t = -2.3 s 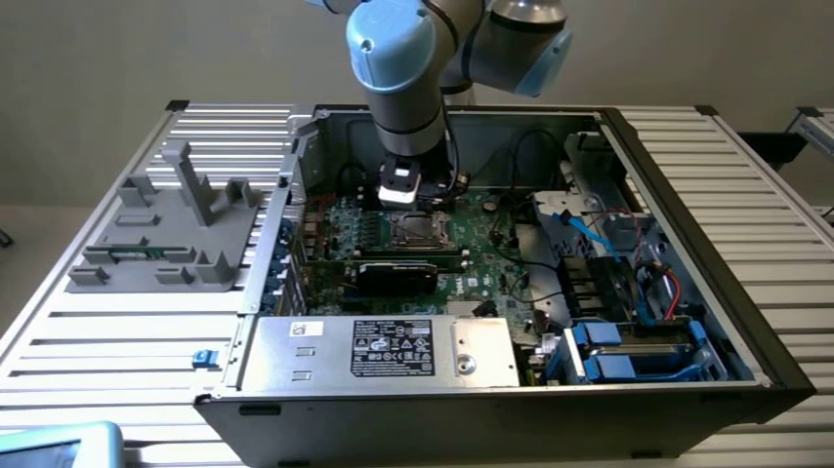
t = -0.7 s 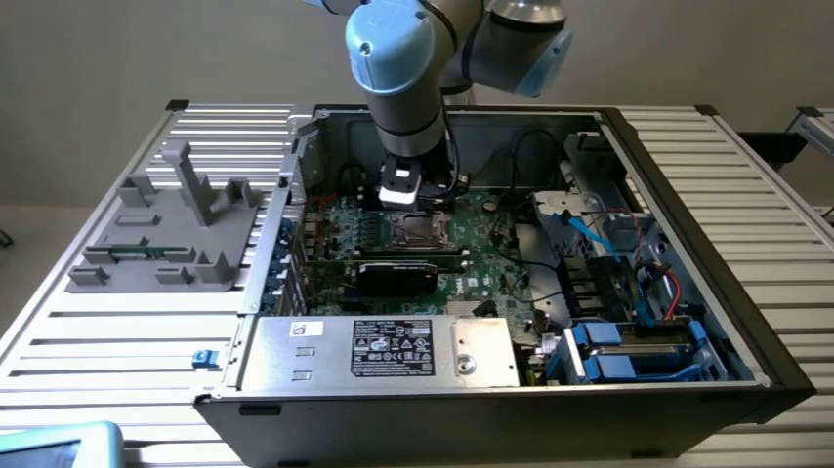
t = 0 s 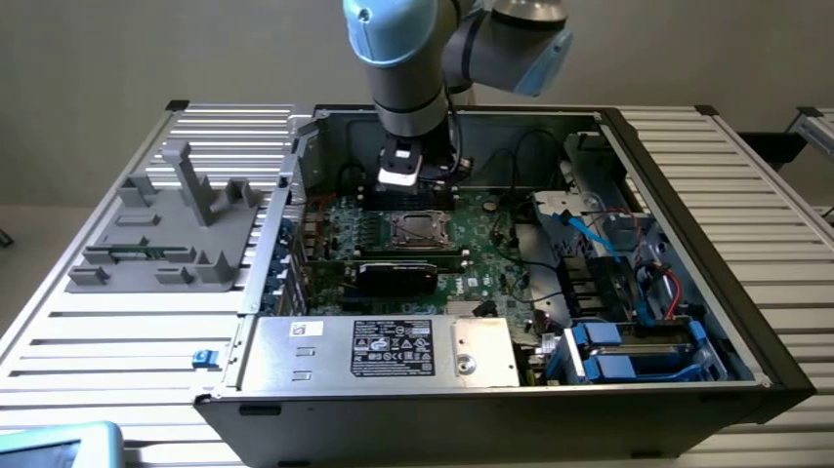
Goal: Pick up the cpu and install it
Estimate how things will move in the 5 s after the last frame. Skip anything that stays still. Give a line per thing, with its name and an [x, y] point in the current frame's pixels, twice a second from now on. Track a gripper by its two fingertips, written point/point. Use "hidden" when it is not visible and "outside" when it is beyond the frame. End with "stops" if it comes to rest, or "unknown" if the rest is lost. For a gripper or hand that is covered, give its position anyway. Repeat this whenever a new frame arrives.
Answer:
gripper: [431, 194]/[432, 194] [431, 185]/[432, 185] [429, 182]/[430, 182] [421, 185]/[422, 185] [415, 187]/[416, 187] [413, 193]/[414, 193] [412, 200]/[413, 200] [412, 201]/[413, 201] [411, 200]/[412, 200] [411, 192]/[412, 192] [411, 192]/[412, 192]

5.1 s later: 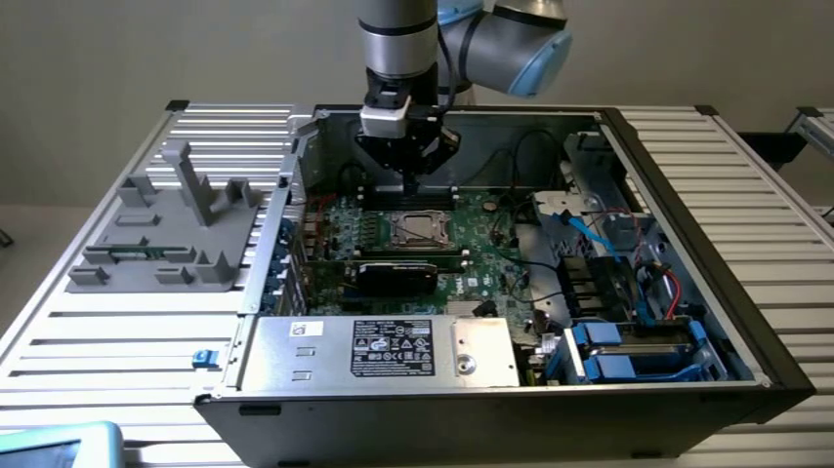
gripper: [411, 192]/[412, 192] [411, 192]/[412, 192] [409, 193]/[410, 193] [408, 195]/[408, 195] [407, 198]/[408, 198] [407, 201]/[408, 201] [407, 204]/[407, 204] [406, 206]/[407, 206] [404, 210]/[405, 210] stops

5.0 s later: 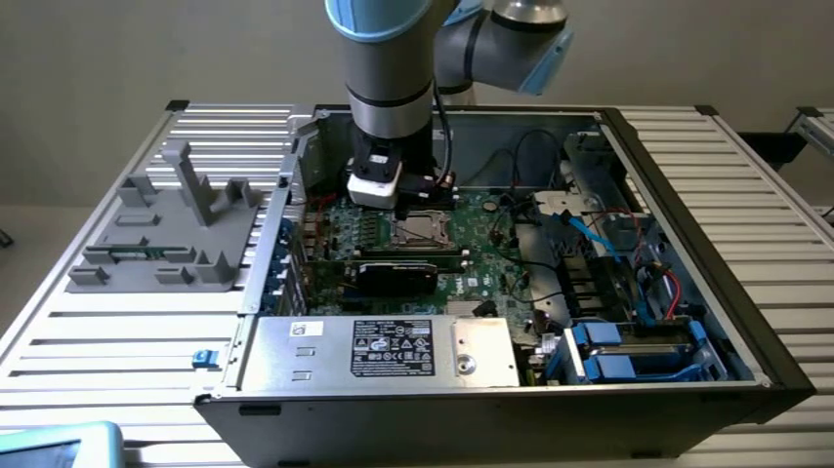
gripper: [403, 215]/[404, 215] [403, 218]/[404, 218] [403, 223]/[404, 223] [402, 228]/[403, 228] [400, 230]/[401, 230] [395, 232]/[396, 232] stops

